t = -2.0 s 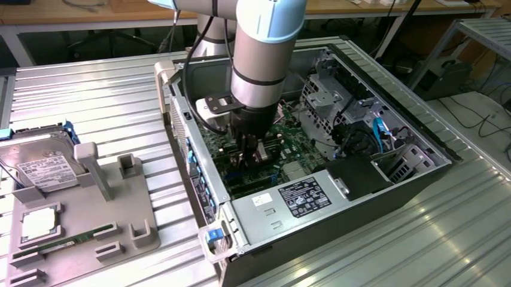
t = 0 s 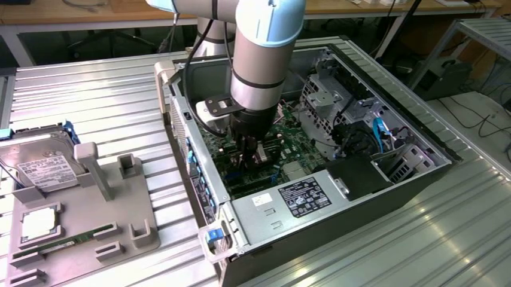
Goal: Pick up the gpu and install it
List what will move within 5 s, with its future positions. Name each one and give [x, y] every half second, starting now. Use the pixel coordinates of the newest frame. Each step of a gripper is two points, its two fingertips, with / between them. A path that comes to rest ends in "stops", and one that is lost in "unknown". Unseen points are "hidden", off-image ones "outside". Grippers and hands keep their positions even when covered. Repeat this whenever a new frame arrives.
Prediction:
gripper: [241, 160]/[245, 168] [240, 159]/[245, 169] [241, 155]/[246, 165] [241, 149]/[247, 160] [243, 142]/[249, 153] [244, 145]/[247, 150] [246, 147]/[246, 148] [246, 147]/[246, 148] [246, 147]/[246, 148] [240, 149]/[240, 149] [236, 150]/[236, 150]

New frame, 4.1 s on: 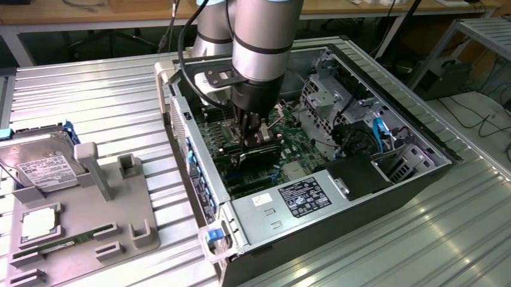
gripper: [246, 147]/[246, 148] [238, 149]/[238, 150] [234, 150]/[235, 151] [224, 153]/[224, 153] [216, 152]/[216, 153] [216, 150]/[216, 151] [212, 148]/[212, 148] [208, 147]/[208, 148] [210, 149]/[210, 149] stops

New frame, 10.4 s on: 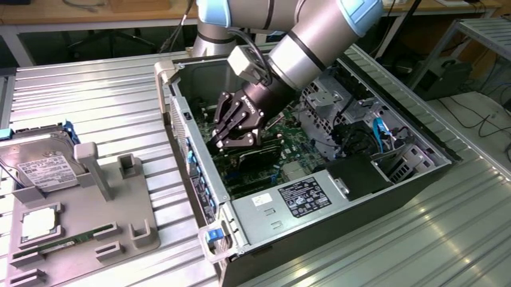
gripper: [208, 151]/[208, 152] [208, 152]/[208, 152] [209, 152]/[210, 152] [213, 153]/[214, 153] [220, 153]/[220, 153] [223, 152]/[223, 153] [224, 150]/[225, 150] [229, 150]/[230, 150] [234, 150]/[234, 150] [236, 148]/[236, 149] [238, 147]/[238, 147]

